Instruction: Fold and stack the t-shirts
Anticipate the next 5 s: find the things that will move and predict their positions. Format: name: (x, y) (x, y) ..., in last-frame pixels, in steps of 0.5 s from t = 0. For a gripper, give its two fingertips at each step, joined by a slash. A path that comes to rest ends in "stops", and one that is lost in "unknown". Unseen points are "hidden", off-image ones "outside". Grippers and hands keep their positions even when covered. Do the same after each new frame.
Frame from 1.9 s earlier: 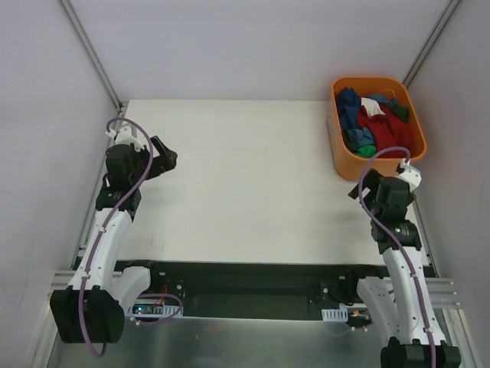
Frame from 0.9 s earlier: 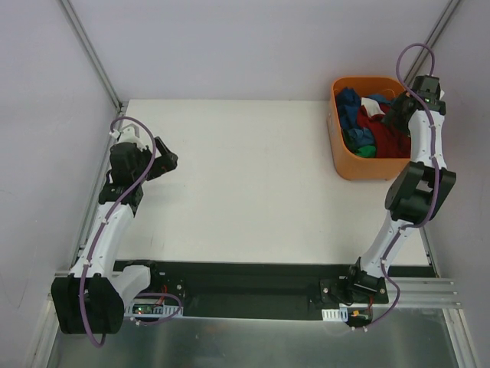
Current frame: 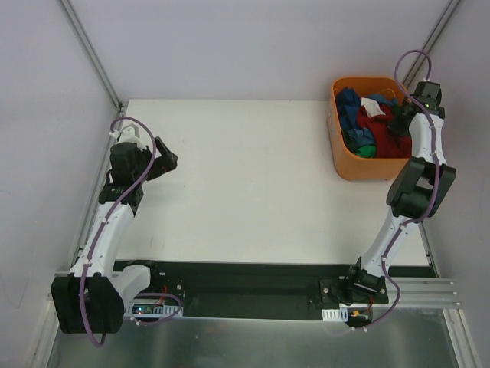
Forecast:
red t-shirt: (386, 132) (397, 124) (399, 95) (343, 97) (246, 117) (232, 159) (231, 164) (233, 163) (234, 163) (232, 165) (231, 167)
robot's left gripper: (151, 165)/(175, 156) (150, 164)/(174, 154) (150, 163)/(174, 154) (149, 163)/(173, 153) (150, 163)/(174, 154) (151, 166)/(175, 156) (161, 156)/(183, 145) (170, 158)/(187, 148) (178, 157)/(189, 152) (180, 155)/(181, 155) (169, 159)/(169, 159)
robot's right gripper: (392, 132)/(392, 132) (411, 98)/(411, 98) outside outside outside (297, 138)/(297, 138) (283, 165)/(306, 162) (298, 170)/(323, 167) (298, 174)/(323, 172) (298, 174)/(323, 176) (288, 153)/(311, 158)

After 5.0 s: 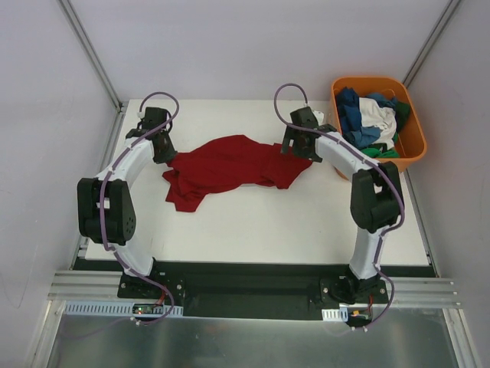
red t-shirt: (231, 167) (231, 167) (223, 148) (225, 148) (227, 177) (222, 183) (219, 186) (217, 178) (219, 172) stops
robot's left gripper: (169, 159)/(169, 159) (169, 158)/(170, 158) (158, 128)/(159, 128) (96, 110)/(97, 109) (115, 69)/(116, 69) (150, 143)/(173, 133) (173, 190)/(195, 177) (175, 178)/(195, 164) (198, 127)/(215, 115) (176, 134)/(196, 122) (138, 211)/(156, 191)
robot's right gripper: (288, 153)/(311, 158) (297, 164)/(306, 167) (309, 128)/(309, 128) (348, 97)/(348, 97) (338, 79)/(338, 79) (286, 151)/(309, 152) (256, 147)/(276, 142) (256, 171)/(276, 168) (239, 221)/(257, 213) (255, 198)/(274, 189) (255, 197)/(273, 190)

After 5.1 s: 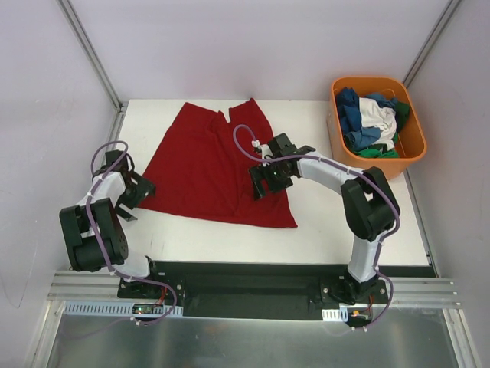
red t-shirt: (217, 170) (217, 170) (217, 171) (220, 175) (220, 175) (227, 167) (244, 150) (260, 150) (249, 177) (234, 186) (241, 183)
robot's left gripper: (135, 217)/(152, 196) (131, 210)/(148, 189) (128, 215)/(141, 192) (137, 214)/(144, 201) (140, 207)/(144, 200) (144, 202)/(145, 201) (114, 129)/(114, 129) (60, 88)/(61, 87) (64, 67)/(65, 67) (156, 114)/(157, 114) (166, 122)/(166, 122)
robot's right gripper: (256, 199)/(273, 192) (265, 196)/(265, 196) (274, 219)/(274, 219) (282, 241)/(282, 241) (283, 238)/(283, 238) (288, 222)/(288, 222) (321, 134)/(321, 134) (429, 69)/(429, 69) (445, 28)/(445, 28) (313, 78)/(313, 78) (287, 112)/(287, 112)

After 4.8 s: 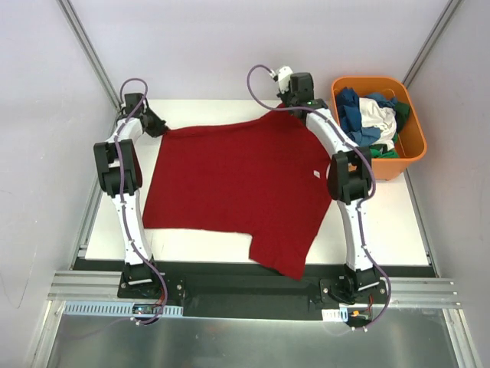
red t-shirt: (241, 182) (240, 185) (240, 187) (239, 192) (239, 192) (239, 192) (239, 193) (237, 196) stops
robot's left gripper: (168, 128)/(168, 128) (166, 122)/(166, 122) (162, 127)/(163, 127) (161, 146)/(162, 145) (146, 151)/(164, 135) (169, 151)/(186, 136) (168, 156)/(186, 142) (164, 158)/(182, 144) (161, 154)/(179, 139) stops
robot's right gripper: (292, 102)/(292, 102) (287, 113)/(287, 113) (291, 122)/(291, 122) (297, 149)/(297, 149) (283, 164)/(306, 156) (272, 159)/(291, 157) (271, 175)/(290, 174) (270, 202)/(288, 194) (262, 172)/(281, 167) (272, 178)/(280, 177) (269, 184)/(269, 184)

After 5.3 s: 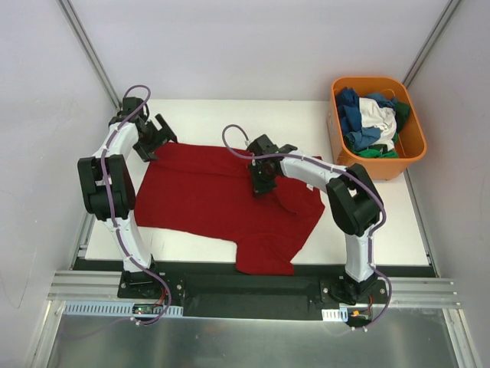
red t-shirt: (234, 199) (233, 200) (234, 200) (237, 197) (240, 176) stops
robot's left gripper: (158, 157)/(177, 142) (158, 157)/(177, 142) (168, 153)/(187, 139) (164, 162)/(182, 147) (166, 144)/(182, 129) (159, 135)/(177, 120) (142, 181)/(161, 162) (142, 207)/(149, 197) (147, 204)/(148, 202) (149, 199)/(150, 198) (150, 197)/(150, 196)
robot's right gripper: (255, 196)/(255, 196) (240, 214)/(260, 205) (270, 189)/(293, 191) (281, 174)/(302, 178) (283, 147)/(302, 151) (283, 140)/(302, 141) (274, 159)/(295, 153) (276, 173)/(297, 169) (277, 175)/(299, 171) (273, 210)/(293, 198) (281, 247)/(295, 237)

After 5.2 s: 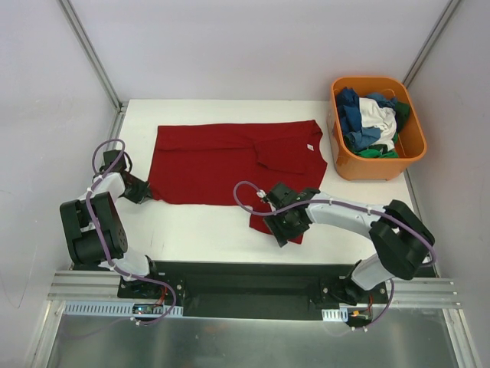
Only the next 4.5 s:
red t-shirt: (241, 173) (241, 173) (241, 178) (240, 175) (240, 167) (240, 164) stops
robot's left gripper: (150, 197)/(151, 196) (151, 198)/(151, 198) (150, 208)/(150, 207) (153, 183)/(153, 182) (150, 164)/(151, 164) (151, 157)/(152, 157) (151, 159)/(156, 151) (153, 159)/(167, 139) (162, 174)/(178, 155) (162, 174)/(178, 155)
robot's right gripper: (281, 245)/(294, 236) (289, 239)/(290, 239) (287, 253)/(287, 253) (292, 201)/(292, 201) (299, 168)/(299, 168) (303, 152)/(303, 152) (292, 146)/(297, 145) (280, 164)/(302, 163) (263, 172)/(283, 173) (248, 143)/(267, 146)

